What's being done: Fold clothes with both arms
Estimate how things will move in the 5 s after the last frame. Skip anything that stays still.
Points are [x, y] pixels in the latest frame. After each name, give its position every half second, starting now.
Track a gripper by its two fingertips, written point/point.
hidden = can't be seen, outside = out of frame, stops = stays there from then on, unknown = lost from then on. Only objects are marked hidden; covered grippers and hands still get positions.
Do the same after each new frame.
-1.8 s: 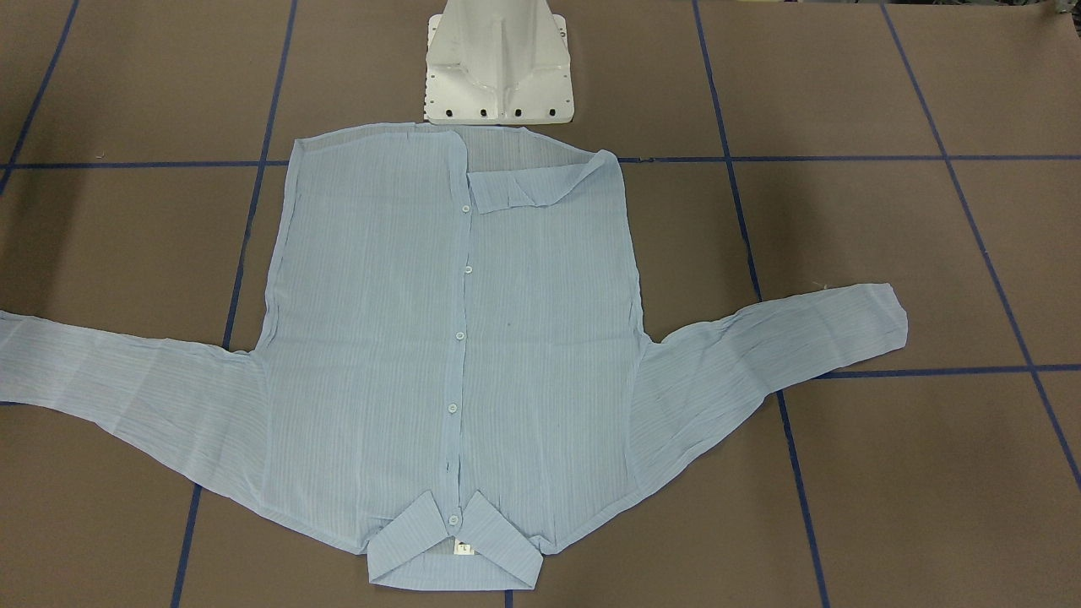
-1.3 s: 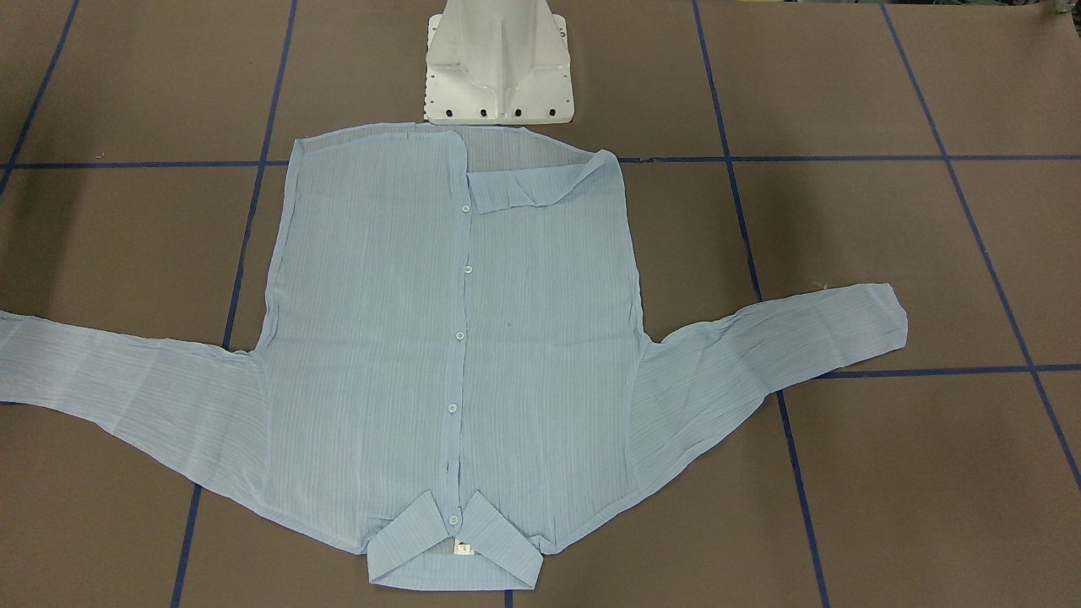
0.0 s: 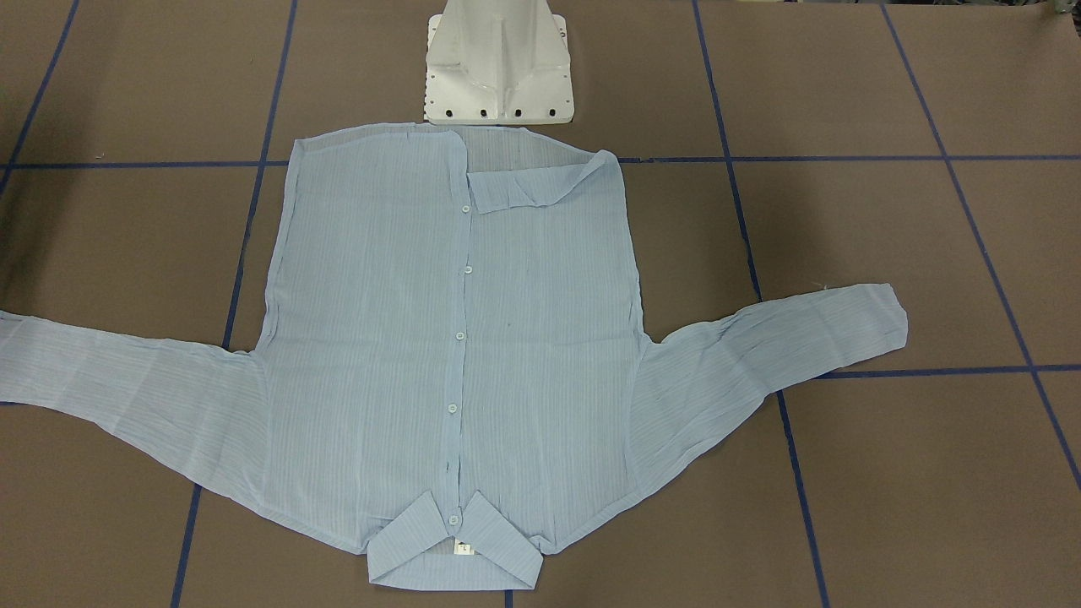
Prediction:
light blue button-up shirt: [453, 358] [453, 358] [453, 358] [453, 358] [453, 358] [453, 358] [453, 358] [462, 358] [473, 357] [482, 356] [483, 356]
robot's right gripper: outside outside outside outside outside outside outside [186, 351]/[185, 352] [394, 333]/[393, 333] [510, 354]/[509, 354] [567, 382]/[565, 382]

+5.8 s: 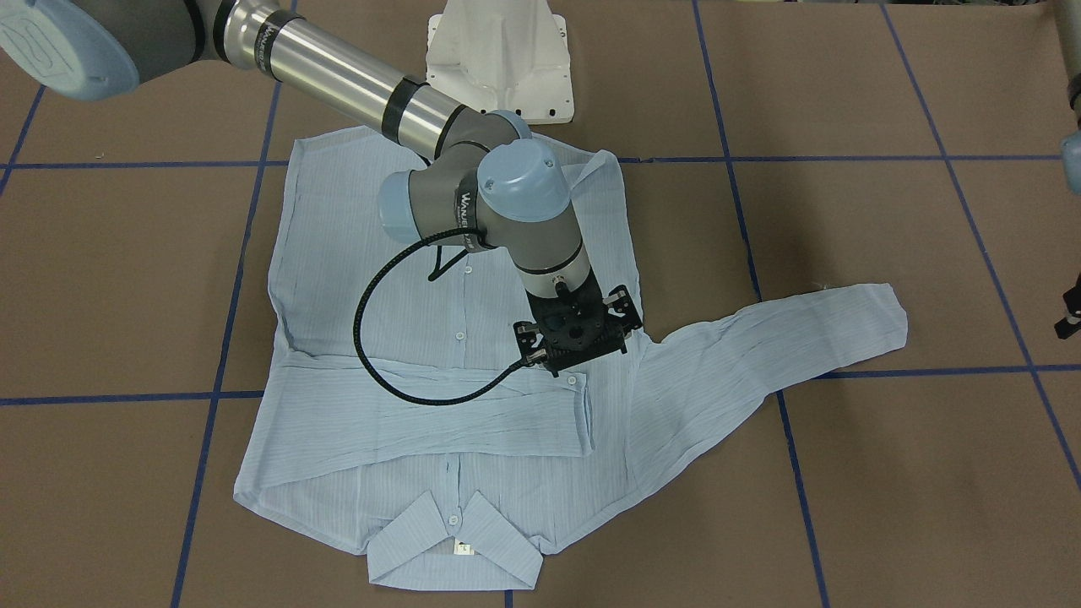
robot's left gripper: outside/[1063, 334] [1005, 345]/[948, 334] [931, 335]/[882, 328] [914, 331]/[874, 326] [908, 328]/[879, 324] [909, 322]/[880, 319] [896, 319]/[881, 317] [880, 299]/[880, 299] [833, 303]/[832, 303] [724, 300]/[724, 300] [576, 280]/[576, 280]
robot's right gripper: [622, 354]/[560, 376] [553, 363]/[484, 377] [408, 372]/[333, 389] [362, 368]/[286, 386] [360, 367]/[284, 385] [359, 367]/[283, 385] [352, 367]/[277, 385] [344, 362]/[269, 379] [300, 343]/[225, 357] [244, 325]/[171, 337] [177, 312]/[102, 323]

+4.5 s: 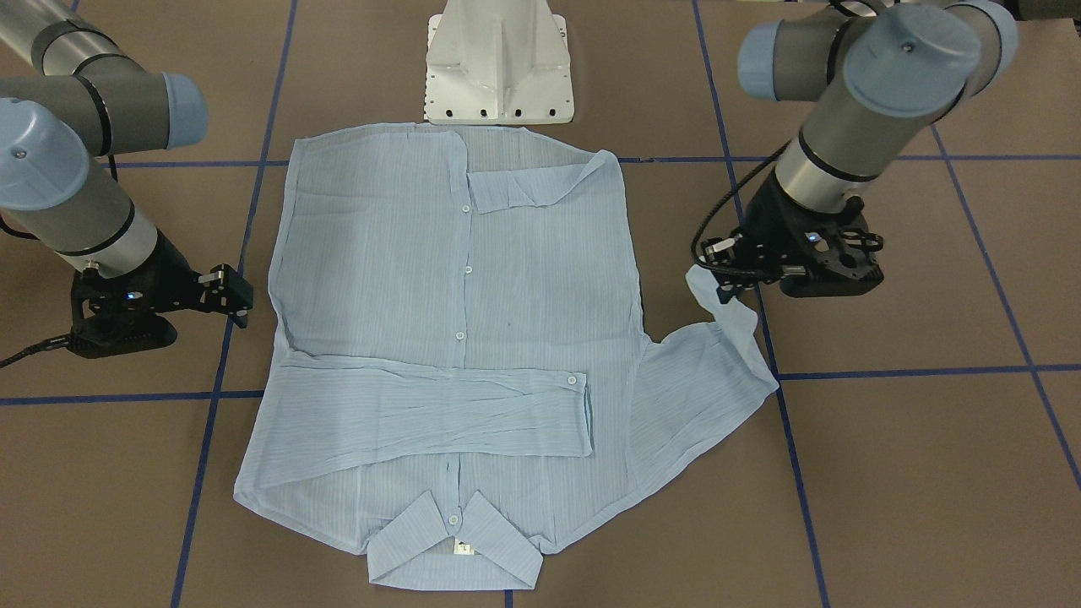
light blue button-up shirt: [473, 356] [465, 356] [457, 356] [452, 356] stops
robot's left gripper: [725, 300]/[724, 300] [577, 280]/[576, 280] [487, 299]/[486, 299] [430, 275]/[429, 275] [412, 311]/[411, 311] [352, 294]/[352, 294] [358, 298]/[319, 292] [421, 291]/[357, 281] [538, 235]/[477, 223] [602, 186]/[542, 170] [606, 185]/[546, 169]
robot's right gripper: [244, 325]/[171, 337] [177, 312]/[102, 323] [135, 298]/[59, 308] [120, 288]/[45, 298] [119, 287]/[44, 297] [124, 283]/[50, 293] [136, 282]/[63, 294] [208, 259]/[143, 270] [280, 210]/[221, 215] [318, 180]/[265, 183] [321, 160]/[269, 163]

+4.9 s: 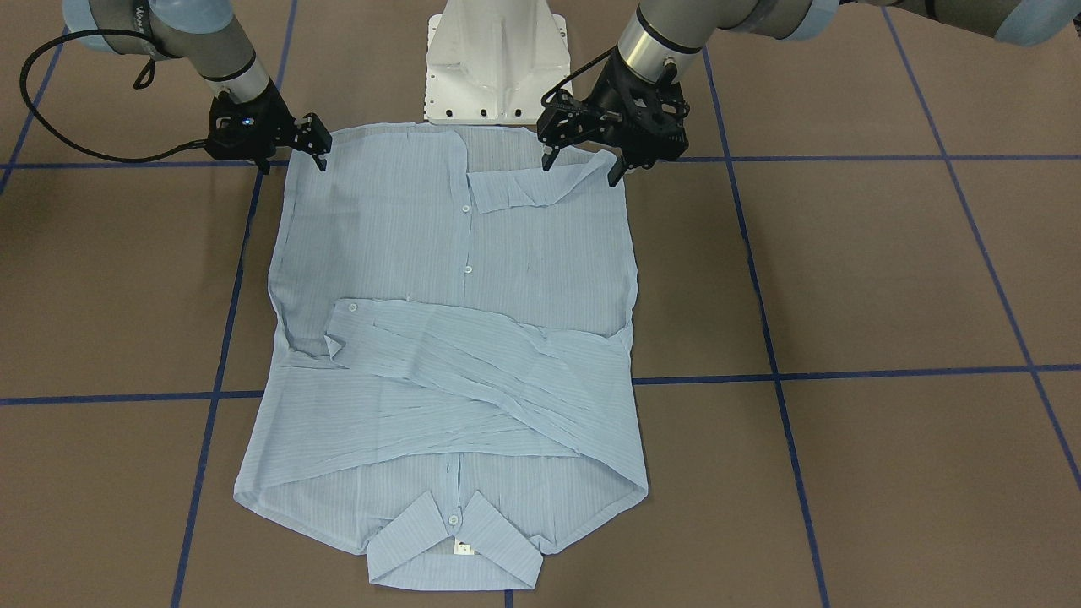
robot's left gripper: [606, 184]/[546, 169] [607, 188]/[547, 172] [608, 190]/[548, 174] [608, 191]/[548, 175] [613, 189]/[556, 178] [626, 174]/[579, 177] [645, 168]/[606, 175] [633, 163]/[606, 168] [626, 154]/[600, 160] stops
robot's right gripper: [322, 162]/[270, 165] [318, 156]/[273, 159] [305, 158]/[292, 159] [298, 158]/[296, 158] [307, 149]/[307, 149] [306, 151]/[306, 151] [301, 157]/[301, 157] [298, 159]/[298, 159] [294, 162]/[294, 162] stops

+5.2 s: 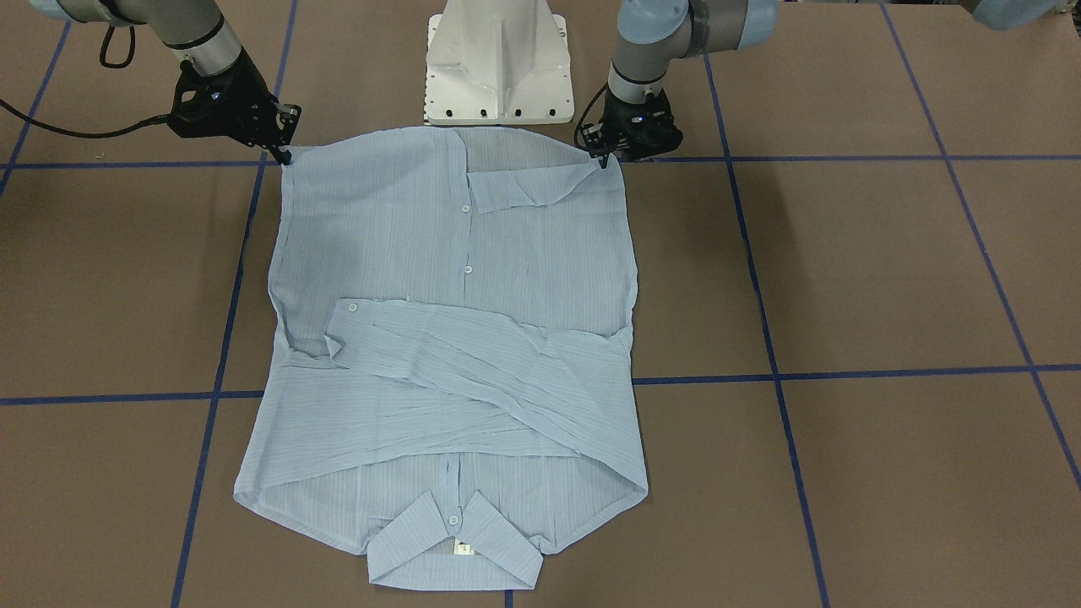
light blue button-up shirt: [448, 356] [448, 356] [448, 357] [448, 358] [448, 361] [448, 365] [447, 383] [446, 421] [447, 427] stops
robot's left gripper: [626, 160]/[601, 165] [627, 164]/[602, 170] [619, 165]/[598, 170] [607, 166]/[607, 167] [613, 158]/[613, 158] [624, 170]/[623, 170] [637, 196]/[636, 196] [641, 266]/[640, 266] [650, 350]/[650, 350] [660, 438]/[660, 438] [669, 453]/[669, 453]
robot's right gripper: [288, 164]/[288, 164] [288, 164]/[287, 164] [285, 164]/[285, 164] [284, 166]/[283, 166] [278, 169]/[278, 169] [277, 172]/[277, 172] [275, 219]/[275, 219] [247, 315]/[246, 315] [225, 376]/[225, 376] [225, 413]/[224, 413] [229, 445]/[228, 444]

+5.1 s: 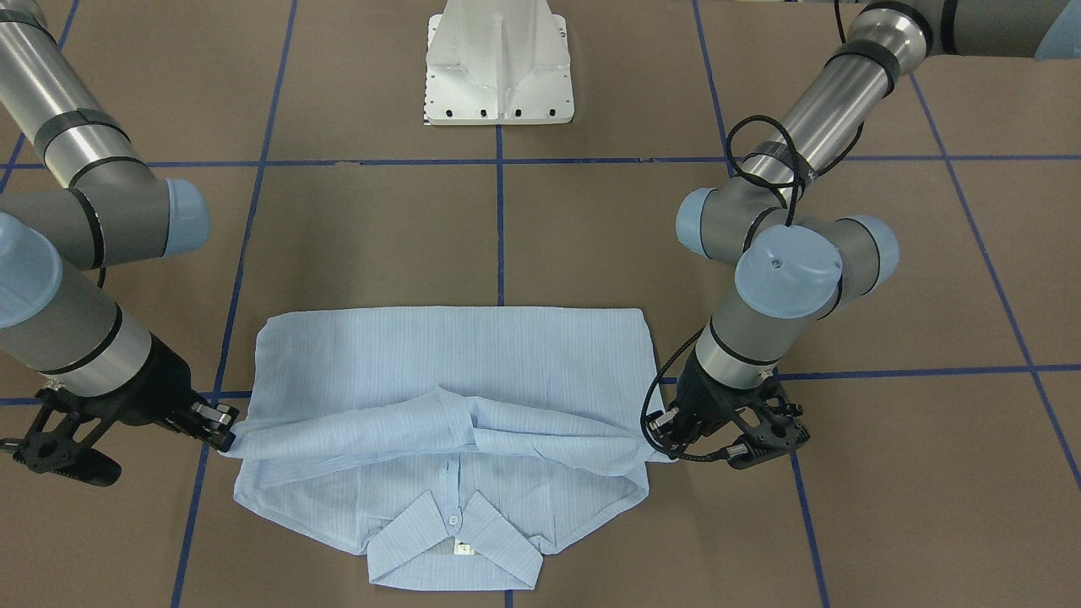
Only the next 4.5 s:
light blue button-up shirt: [448, 434] [449, 434] [451, 434] [451, 434] [451, 434] [451, 434] [451, 434] [421, 374] [384, 301] [358, 248]
robot's left gripper: [669, 453]/[669, 453] [684, 448]/[647, 459] [707, 432]/[648, 448] [716, 407]/[656, 424] [718, 406]/[658, 422] [720, 406]/[660, 423] [726, 406]/[668, 423] [738, 392]/[681, 408] [738, 372]/[683, 388] [713, 350]/[658, 364]
robot's right gripper: [228, 446]/[228, 446] [241, 454]/[210, 447] [281, 408]/[218, 400] [300, 336]/[241, 332] [301, 330]/[250, 327] [295, 333]/[252, 330] [280, 326]/[277, 326] [251, 267]/[251, 267] [262, 155]/[261, 155] [316, 52]/[313, 53]

